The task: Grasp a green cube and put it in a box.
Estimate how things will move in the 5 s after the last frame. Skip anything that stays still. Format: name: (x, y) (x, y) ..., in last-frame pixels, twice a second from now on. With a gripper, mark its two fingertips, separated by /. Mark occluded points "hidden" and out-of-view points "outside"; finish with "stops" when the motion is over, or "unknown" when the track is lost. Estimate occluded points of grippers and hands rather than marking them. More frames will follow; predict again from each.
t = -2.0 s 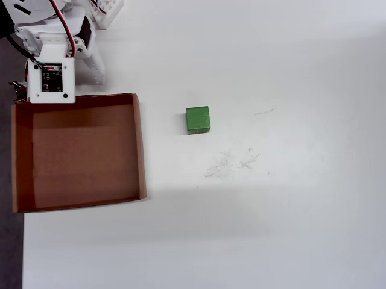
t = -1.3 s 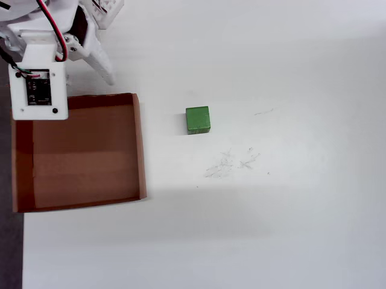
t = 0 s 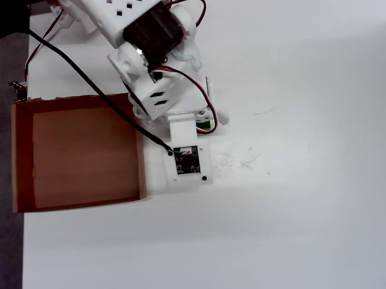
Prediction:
green cube: (198, 120) (198, 120) (198, 120) (198, 118) (192, 119) (177, 122) (124, 128) (84, 129) stops
white robot gripper: (227, 123)/(182, 124) (224, 120)/(183, 122) (220, 123)/(182, 124) (212, 120)/(186, 122) (205, 121)/(180, 123) (192, 123)/(165, 125) (143, 131)/(110, 134) (103, 134)/(73, 135) (100, 136)/(70, 138) (101, 138)/(70, 139) (98, 135)/(64, 136)

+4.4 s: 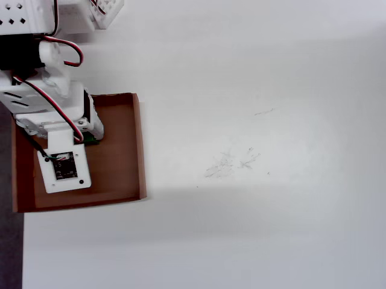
white robot gripper: (101, 138)/(71, 138) (100, 139)/(63, 140) (94, 118)/(67, 120) (88, 98)/(71, 99) (82, 77)/(75, 79) (82, 77)/(75, 79) (92, 82)/(74, 83) (93, 84)/(72, 84) (91, 85)/(70, 85) stops

